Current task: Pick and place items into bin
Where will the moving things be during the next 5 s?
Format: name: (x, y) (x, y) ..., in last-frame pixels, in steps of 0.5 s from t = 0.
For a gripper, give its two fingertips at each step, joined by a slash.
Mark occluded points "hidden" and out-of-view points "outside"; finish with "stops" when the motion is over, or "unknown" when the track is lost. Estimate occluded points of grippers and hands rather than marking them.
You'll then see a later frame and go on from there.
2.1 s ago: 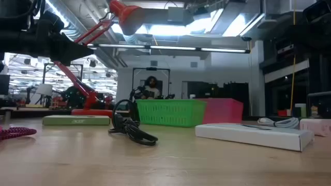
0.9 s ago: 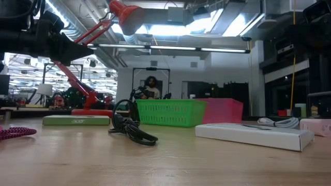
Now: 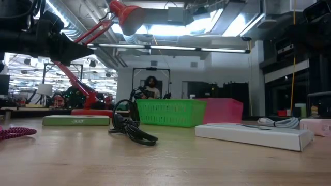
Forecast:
robot's left gripper: (93, 53)/(93, 53) (93, 53)/(93, 53) (93, 53)/(93, 53) (93, 53)/(93, 53) (93, 53)/(93, 53) (93, 53)/(93, 53) (93, 53)/(93, 53) (93, 53)/(93, 53) (93, 53)/(93, 53) (88, 46)/(88, 46) (89, 46)/(89, 46)
robot's right gripper: (286, 33)/(286, 33) (286, 33)/(286, 33) (286, 33)/(286, 33) (286, 33)/(286, 33) (286, 33)/(286, 33) (286, 33)/(286, 33) (286, 33)/(286, 33) (286, 33)/(286, 33) (286, 24)/(286, 24) (286, 23)/(286, 23) (270, 44)/(270, 44)

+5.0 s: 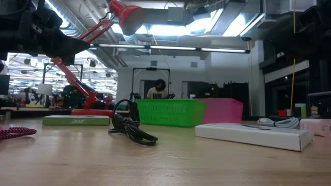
robot's left gripper: (89, 46)/(89, 46) (89, 46)/(89, 46) (89, 34)/(89, 34) (90, 26)/(90, 26) (95, 28)/(95, 28) (109, 34)/(109, 34) (122, 59)/(122, 59) (125, 59)/(125, 59) stops
robot's right gripper: (271, 44)/(271, 44) (269, 43)/(269, 43) (263, 44)/(263, 44) (259, 39)/(259, 39) (251, 51)/(251, 51) (242, 57)/(242, 57) (270, 76)/(270, 76) (274, 81)/(274, 81) (274, 83)/(276, 85) (276, 93)/(280, 94) (276, 112)/(282, 111)

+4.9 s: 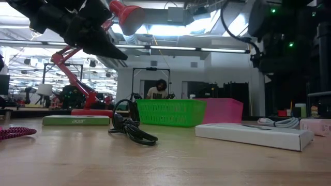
coiled white cable: (278, 123) (278, 123) (275, 123) (273, 119) (269, 104) (258, 76) (232, 50) (225, 37) (220, 45) (212, 45) (193, 56)
robot's right gripper: (279, 110)/(284, 109) (278, 129)/(285, 126) (277, 133)/(282, 132) (277, 129)/(277, 129) (279, 115)/(279, 115) (261, 82)/(261, 82) (229, 57)/(229, 58) (222, 40)/(222, 40) (217, 49)/(217, 49) (209, 52)/(209, 53) (190, 64)/(190, 64)

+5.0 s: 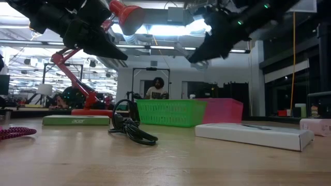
coiled white cable: (191, 57) (178, 56) (176, 81) (175, 97) (174, 106) (174, 111) stops
robot's left gripper: (127, 58)/(127, 58) (127, 58)/(127, 58) (127, 58)/(127, 58) (127, 58)/(127, 58) (127, 58)/(127, 58) (126, 59)/(126, 59) (116, 66)/(116, 66) (110, 61)/(110, 61) (89, 80)/(89, 80) (68, 87)/(68, 87) (63, 90)/(63, 90)
robot's right gripper: (189, 62)/(189, 63) (179, 61)/(179, 61) (179, 89)/(179, 89) (177, 103)/(177, 103) (177, 109)/(178, 109) (177, 108)/(178, 108) (165, 81)/(165, 81) (137, 44)/(137, 45) (141, 60)/(140, 60) (145, 69)/(144, 69) (141, 59)/(140, 59)

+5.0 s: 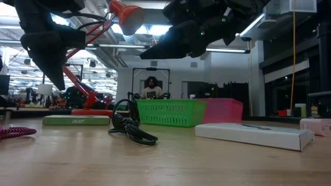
robot's left gripper: (63, 90)/(63, 90) (65, 90)/(65, 90) (55, 103)/(55, 103) (56, 110)/(56, 110) (60, 109)/(60, 109) (59, 117)/(59, 117) stops
robot's right gripper: (141, 59)/(140, 59) (140, 58)/(138, 58) (122, 70)/(121, 68) (120, 73)/(119, 71) (120, 73)/(119, 71) (120, 73)/(119, 71) (123, 82)/(122, 78) (121, 81)/(121, 77) (112, 108)/(112, 100) (117, 123)/(115, 113) (109, 122)/(108, 110)

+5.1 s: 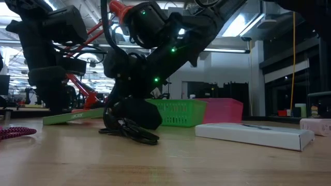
flat green Acer box: (76, 116) (76, 112) (77, 109) (77, 108) (84, 101) (98, 76) (121, 69) (141, 58) (146, 61) (151, 64) (156, 68)
robot's left gripper: (58, 119)/(58, 119) (59, 119)/(59, 119) (63, 118)/(63, 118) (65, 111)/(65, 111) (74, 92)/(74, 92) (75, 77)/(75, 77) (91, 54)/(91, 54) (95, 49)/(95, 49) (110, 41)/(110, 41) (112, 43)/(112, 43) (113, 45)/(113, 45)
robot's right gripper: (107, 120)/(106, 108) (104, 116)/(103, 104) (101, 112)/(100, 108) (102, 111)/(102, 110) (105, 99)/(105, 99) (122, 73)/(122, 73) (137, 66)/(137, 66) (155, 55)/(155, 55) (165, 51)/(165, 51) (172, 55)/(172, 55) (164, 66)/(164, 66)

